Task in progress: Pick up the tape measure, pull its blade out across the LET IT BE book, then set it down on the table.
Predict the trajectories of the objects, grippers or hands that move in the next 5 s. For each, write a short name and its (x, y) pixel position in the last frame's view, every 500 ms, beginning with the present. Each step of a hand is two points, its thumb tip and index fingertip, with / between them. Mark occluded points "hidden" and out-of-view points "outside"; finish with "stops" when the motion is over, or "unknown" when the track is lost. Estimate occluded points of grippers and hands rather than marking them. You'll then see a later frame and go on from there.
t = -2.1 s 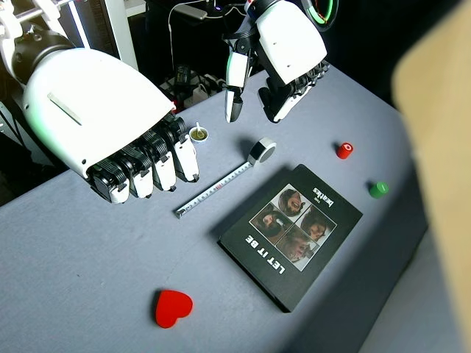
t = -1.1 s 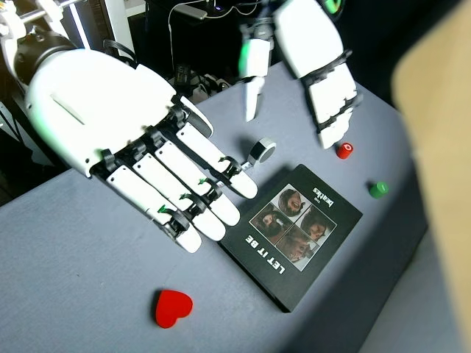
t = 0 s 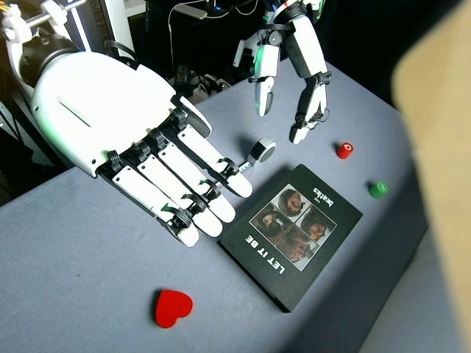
grey tape measure: (262, 151) (262, 151) (262, 151) (262, 151) (262, 151) (262, 151) (262, 151) (262, 151) (259, 149) (256, 144) (263, 144)
left robot hand: (206, 135)/(248, 193) (206, 135)/(247, 193) (205, 138)/(245, 196) (205, 137)/(246, 194) (204, 137)/(246, 193) (204, 136)/(246, 192) (204, 136)/(246, 192) (204, 136)/(246, 191) (204, 136)/(246, 191) (206, 133)/(249, 185) (217, 121)/(263, 156)
right robot hand: (262, 114)/(294, 141) (259, 120)/(288, 143) (250, 128)/(283, 152) (251, 134)/(283, 156) (253, 137)/(283, 159) (255, 138)/(283, 159) (253, 139)/(281, 160) (248, 140)/(274, 161) (247, 142)/(270, 161) (245, 140)/(262, 155) (251, 140)/(267, 160)

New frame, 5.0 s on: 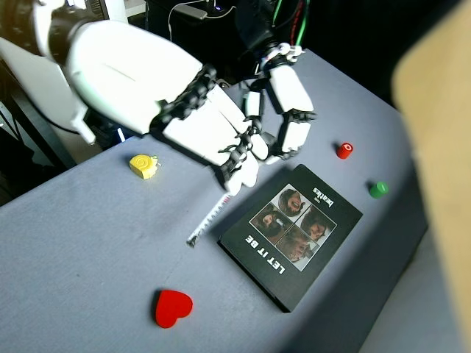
grey tape measure: (263, 144) (307, 145) (352, 145) (347, 143) (342, 141) (342, 141) (343, 142) stops
left robot hand: (217, 121)/(263, 156) (244, 151)/(282, 178) (271, 180)/(302, 200) (282, 192)/(319, 211) (294, 203)/(337, 221) (290, 208)/(332, 225) (283, 212)/(322, 227) (279, 215)/(316, 230) (279, 217)/(313, 232) (279, 218)/(309, 233) (280, 219)/(305, 234)
right robot hand: (251, 140)/(267, 160) (294, 142)/(313, 160) (338, 143)/(359, 160) (334, 140)/(353, 158) (330, 137)/(347, 156) (329, 137)/(347, 157) (330, 138)/(349, 158) (330, 138)/(349, 158) stops

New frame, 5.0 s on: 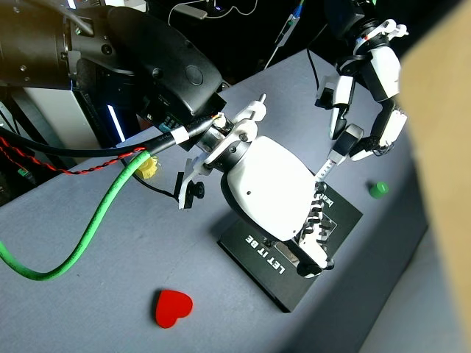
left robot hand: (280, 219)/(305, 234) (281, 221)/(286, 227) (273, 227)/(279, 234) (265, 234)/(272, 241) (256, 243)/(263, 250) (245, 257)/(252, 263) (231, 281)/(238, 288) (221, 299)/(229, 305) (212, 316)/(219, 322) (204, 328)/(212, 337) (199, 321)/(215, 341)

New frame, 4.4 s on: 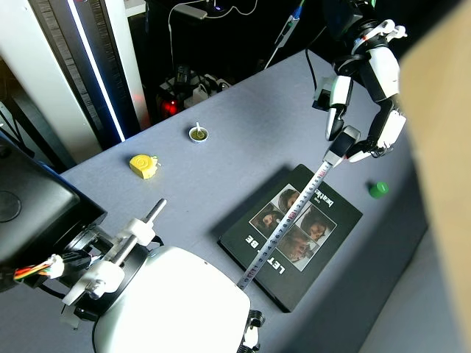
grey tape measure: (342, 145) (343, 145) (343, 144) (342, 145) (344, 149) (346, 153) (349, 153) (354, 152) (358, 149) (359, 149) (354, 148)
left robot hand: (205, 329)/(212, 336) (200, 322)/(214, 340) (195, 315)/(216, 344) (237, 266)/(283, 352) (242, 205)/(302, 283) (241, 178)/(305, 249) (239, 176)/(303, 245) (239, 176)/(304, 244) (238, 176)/(304, 243) stops
right robot hand: (329, 140)/(350, 160) (329, 140)/(350, 160) (330, 140)/(350, 160) (329, 140)/(349, 160) (332, 143)/(350, 163) (335, 148)/(351, 167) (338, 149)/(354, 167) (342, 148)/(358, 165) (347, 146)/(363, 162) (348, 145)/(363, 161) (344, 143)/(358, 159)

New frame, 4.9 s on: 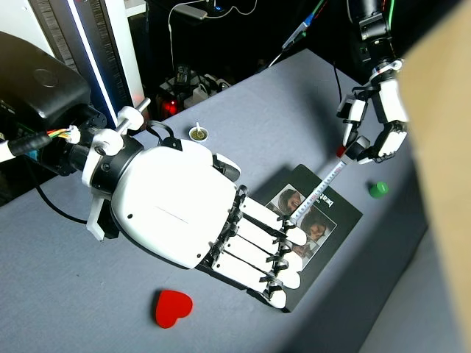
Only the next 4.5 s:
grey tape measure: (356, 149) (348, 141) (339, 132) (323, 124) (297, 128) (293, 138) (297, 149) (298, 154) stops
left robot hand: (235, 176)/(302, 240) (235, 176)/(302, 239) (234, 177)/(301, 239) (233, 178)/(299, 239) (224, 169)/(289, 220) (219, 160)/(284, 204) (220, 160)/(285, 204) (218, 156)/(284, 196) (213, 161)/(260, 203) (201, 177)/(216, 199)
right robot hand: (345, 145)/(360, 161) (337, 136)/(352, 153) (329, 126)/(344, 145) (313, 118)/(327, 137) (288, 122)/(300, 141) (284, 132)/(297, 150) (290, 133)/(309, 160) (308, 128)/(353, 167) (317, 138)/(352, 172) (309, 155)/(334, 149)

